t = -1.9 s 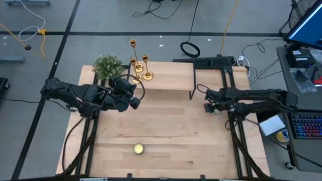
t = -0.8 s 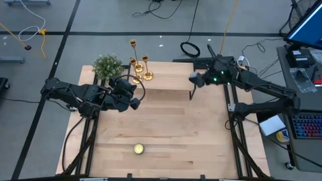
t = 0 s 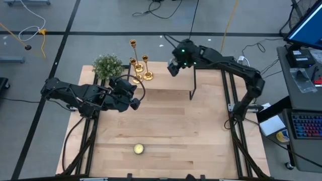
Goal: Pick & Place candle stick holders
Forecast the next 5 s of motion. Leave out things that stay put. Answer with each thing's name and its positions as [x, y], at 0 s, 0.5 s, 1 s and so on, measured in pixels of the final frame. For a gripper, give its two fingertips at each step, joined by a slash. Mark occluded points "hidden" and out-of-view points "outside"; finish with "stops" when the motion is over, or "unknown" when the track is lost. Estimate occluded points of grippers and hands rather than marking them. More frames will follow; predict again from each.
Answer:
gray-green candle tin: [173, 63] [171, 67] [171, 67] [171, 67] [170, 69] [167, 71] stops
robot's left gripper: [137, 85]/[138, 86] [137, 85]/[138, 86] [138, 85]/[139, 86] [138, 85]/[139, 86] [138, 85]/[139, 86] [139, 86]/[139, 87] [139, 86]/[139, 87] [139, 87]/[140, 87] [131, 101]/[132, 101] [118, 96]/[118, 96] [106, 98]/[114, 102]
robot's right gripper: [168, 68]/[174, 62] [167, 71]/[173, 65] [168, 71]/[174, 65] [166, 73]/[172, 67] [165, 74]/[171, 67] [163, 75]/[168, 68] [163, 74]/[169, 66] [165, 71]/[171, 63] [180, 75]/[186, 67] [192, 76]/[198, 67] [194, 76]/[200, 67]

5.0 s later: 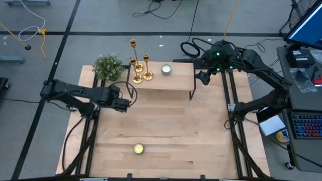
robot's left gripper: [106, 98]/[114, 102] [102, 96]/[114, 103] [106, 94]/[117, 100] [106, 95]/[117, 100] [105, 97]/[117, 101] [107, 97]/[118, 101] [107, 97]/[118, 101] [106, 99]/[117, 103] [107, 101]/[117, 104] [107, 103]/[116, 105] [106, 105]/[115, 107]

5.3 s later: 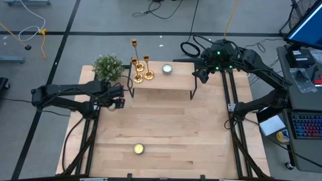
copper candle tin: [112, 107] [120, 111] [135, 106] [150, 101] [165, 96] [166, 96] [167, 97] [168, 96] [170, 96] stops
robot's left gripper: [108, 106]/[117, 108] [119, 110]/[127, 111] [139, 106]/[147, 110] [158, 99]/[167, 104] [162, 92]/[171, 98] [162, 91]/[171, 98] [162, 89]/[170, 98] [165, 86]/[173, 96] [166, 90]/[173, 100] stops
robot's right gripper: [192, 74]/[198, 66] [189, 71]/[196, 62] [188, 72]/[194, 63] [191, 77]/[196, 66] [186, 80]/[190, 70] [177, 73]/[183, 65] [176, 88]/[175, 76] [173, 87]/[175, 78] [175, 96]/[173, 83] [175, 99]/[171, 85] [172, 104]/[168, 90]

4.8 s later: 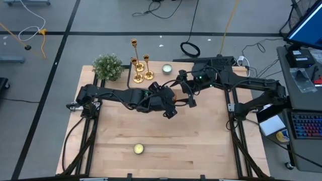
robot's right gripper: [174, 101]/[170, 88] [172, 104]/[168, 90] [172, 96]/[171, 84] [171, 91]/[172, 82] [167, 89]/[170, 83] [167, 90]/[170, 83] [164, 91]/[168, 85] [165, 90]/[167, 85] [166, 89]/[167, 87] [166, 88]/[167, 88] [167, 86]/[167, 86]

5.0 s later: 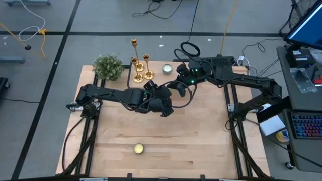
copper candle tin: hidden hidden hidden [165, 92] [169, 91] [171, 90] [173, 89] [174, 87] [174, 82] [176, 72] [182, 65]
robot's left gripper: [163, 89]/[170, 98] [161, 89]/[168, 98] [161, 87]/[167, 96] [162, 86]/[169, 95] [166, 85]/[173, 94] [168, 84]/[175, 93] [169, 84]/[176, 94] [170, 82]/[177, 93] [166, 83]/[173, 94] [160, 81]/[168, 91] [158, 84]/[166, 93]
robot's right gripper: [167, 86]/[167, 86] [168, 84]/[168, 83] [170, 88]/[171, 83] [170, 85]/[171, 82] [170, 85]/[171, 83] [169, 85]/[169, 86] [170, 84]/[168, 85] [170, 84]/[169, 84] [170, 79]/[170, 79] [173, 70]/[173, 70] [179, 63]/[179, 63]

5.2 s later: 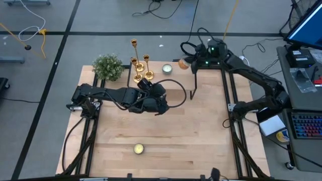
copper candle tin: [184, 63] [183, 68] [181, 71] [180, 73] [179, 70] stops
robot's left gripper: [158, 85]/[166, 94] [158, 87]/[166, 96] [158, 90]/[167, 99] [159, 91]/[166, 100] [159, 92]/[166, 101] [158, 93]/[165, 102] [146, 113]/[154, 121] [136, 135]/[144, 143] [133, 138]/[141, 145] [134, 144]/[141, 150] [135, 143]/[143, 149]
robot's right gripper: [184, 60]/[184, 60] [183, 64]/[183, 64] [181, 66]/[181, 66] [180, 67]/[181, 67] [178, 66]/[179, 63] [180, 61]/[182, 57] [196, 61]/[199, 58] [199, 65]/[201, 62] stops

